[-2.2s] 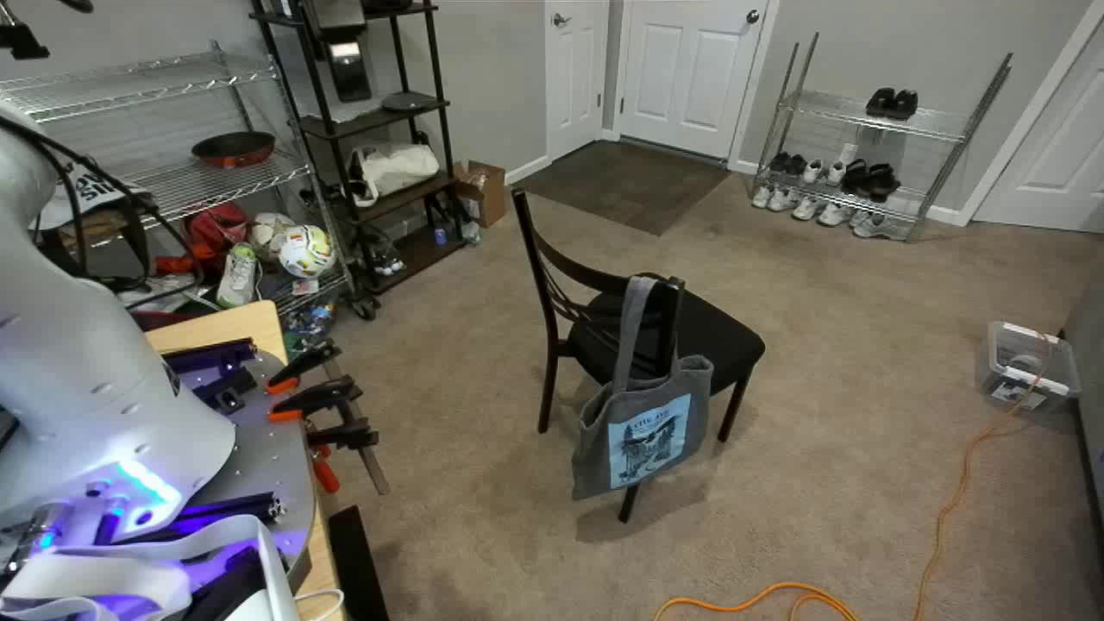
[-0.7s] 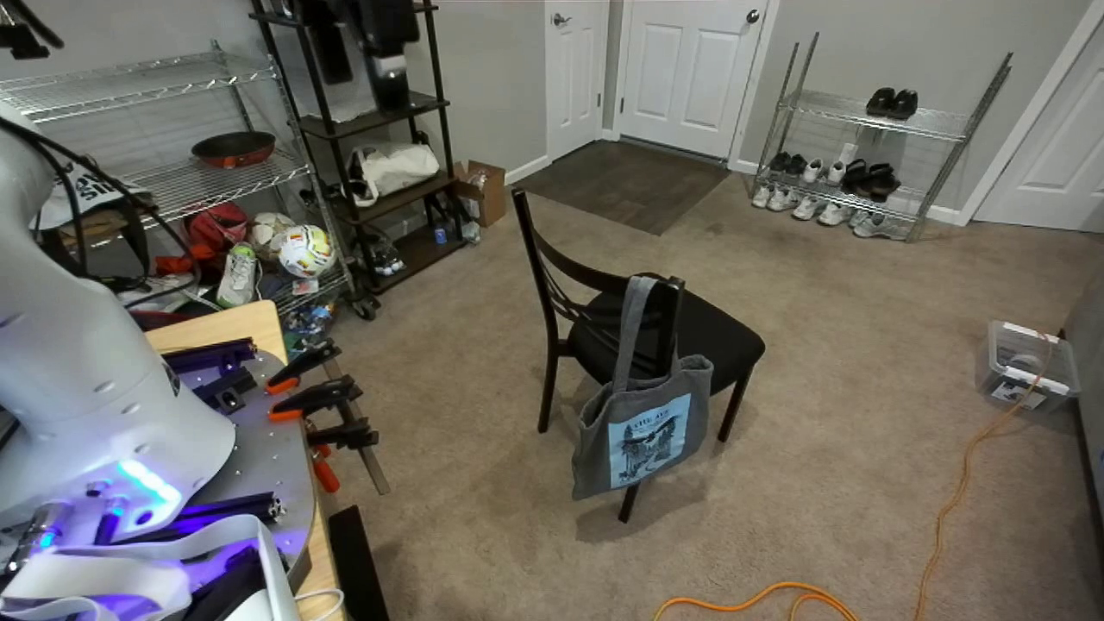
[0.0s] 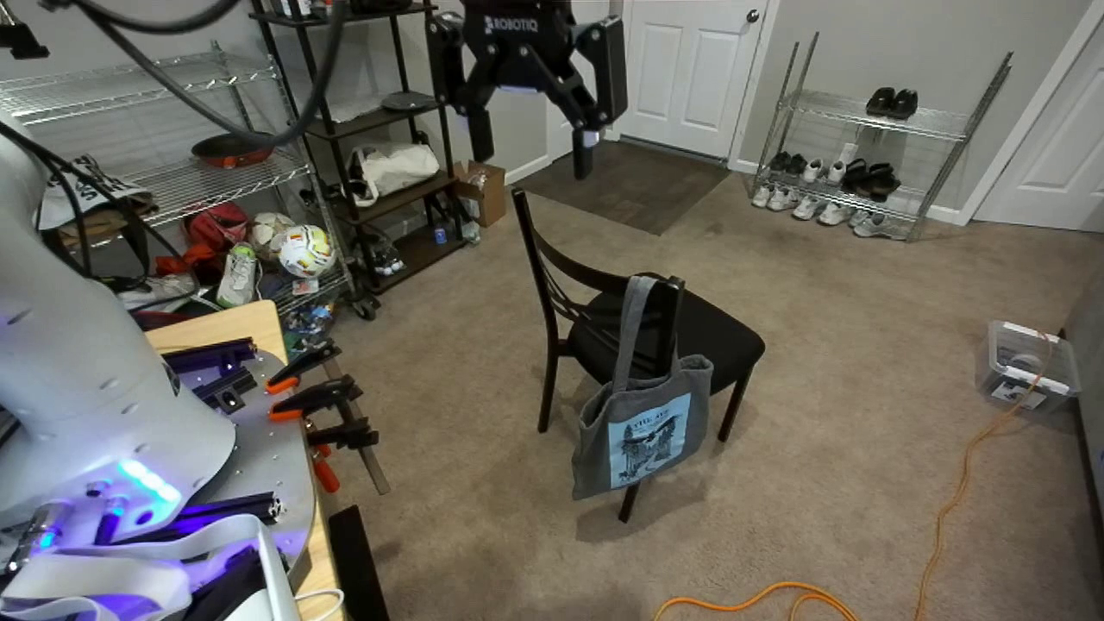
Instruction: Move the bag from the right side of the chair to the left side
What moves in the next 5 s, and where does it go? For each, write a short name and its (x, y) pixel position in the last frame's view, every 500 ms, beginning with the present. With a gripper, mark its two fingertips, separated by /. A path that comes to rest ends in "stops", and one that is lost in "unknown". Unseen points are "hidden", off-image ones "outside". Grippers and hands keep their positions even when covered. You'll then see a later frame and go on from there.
gripper: (578, 176)/(488, 161) (607, 194)/(516, 184) (609, 195)/(518, 185) (606, 206)/(517, 198) (631, 220)/(556, 225) (653, 180)/(597, 198) (660, 153)/(617, 178) (660, 157)/(617, 182) (634, 179)/(597, 201) (596, 232)/(566, 242) (615, 260)/(590, 266)

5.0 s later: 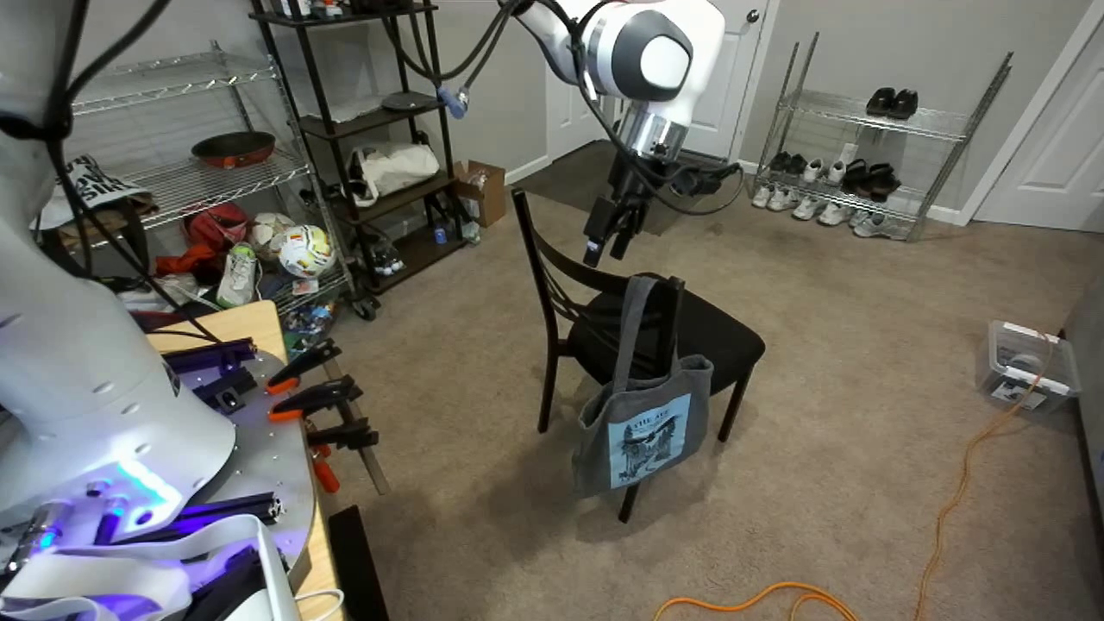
gripper: (615, 260)/(590, 266) (640, 272)/(618, 282) (646, 270)/(625, 280) (653, 252)/(633, 267) (654, 260)/(633, 274) (656, 273)/(639, 289) (655, 278)/(642, 298) (664, 261)/(651, 283) (654, 258)/(641, 279) (650, 266)/(639, 285) (646, 277)/(641, 286)

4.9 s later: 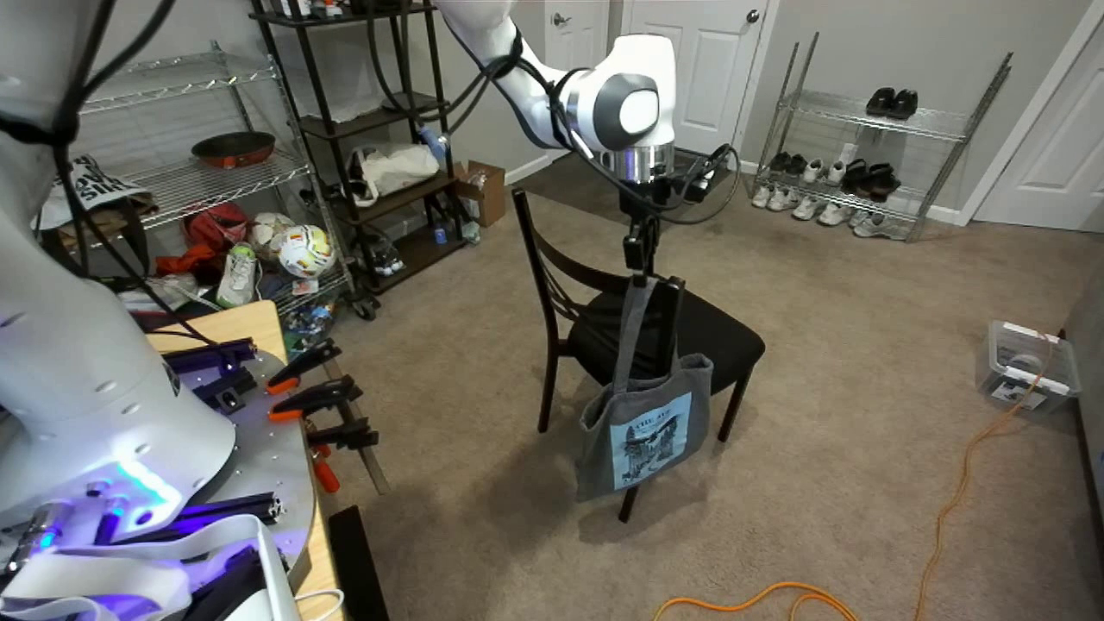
gray tote bag with blue print: (645, 409) (643, 398) (640, 388) (651, 379) (677, 422) (615, 438) (580, 392) (575, 405) (552, 388) (545, 384) (534, 382)
gripper: (648, 275)/(641, 286) (646, 270)/(645, 272) (651, 241)/(650, 243) (679, 237)/(678, 239) (705, 251)/(704, 253) (646, 269)/(645, 270) (609, 272)/(609, 273) (578, 264)/(578, 265) (563, 261)/(564, 261) (549, 246)/(550, 246) (535, 235)/(536, 234)

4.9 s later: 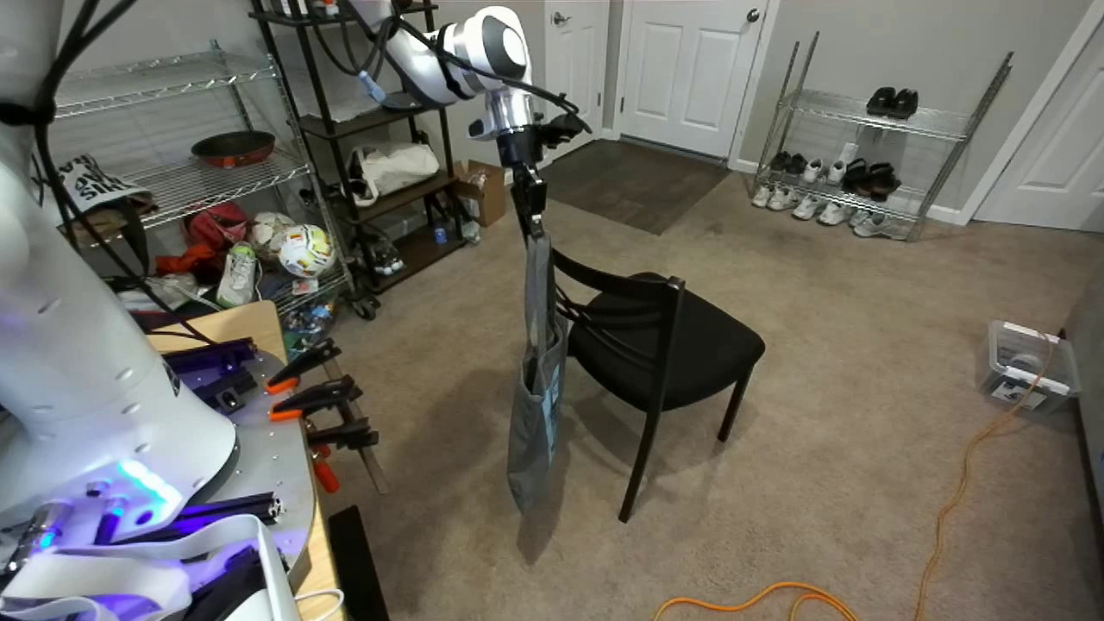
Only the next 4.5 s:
gray tote bag with blue print: (538, 386) (524, 372) (515, 356) (503, 323) (522, 304) (526, 295) (528, 286) (528, 283) (526, 305) (542, 331)
gripper: (537, 237)/(538, 236) (529, 230)/(530, 229) (507, 210)/(508, 210) (500, 191)/(501, 191) (501, 164)/(502, 163) (502, 144)/(503, 144) (522, 135)/(524, 135) (546, 155)/(547, 155) (558, 194)/(560, 195) (565, 211)/(572, 215)

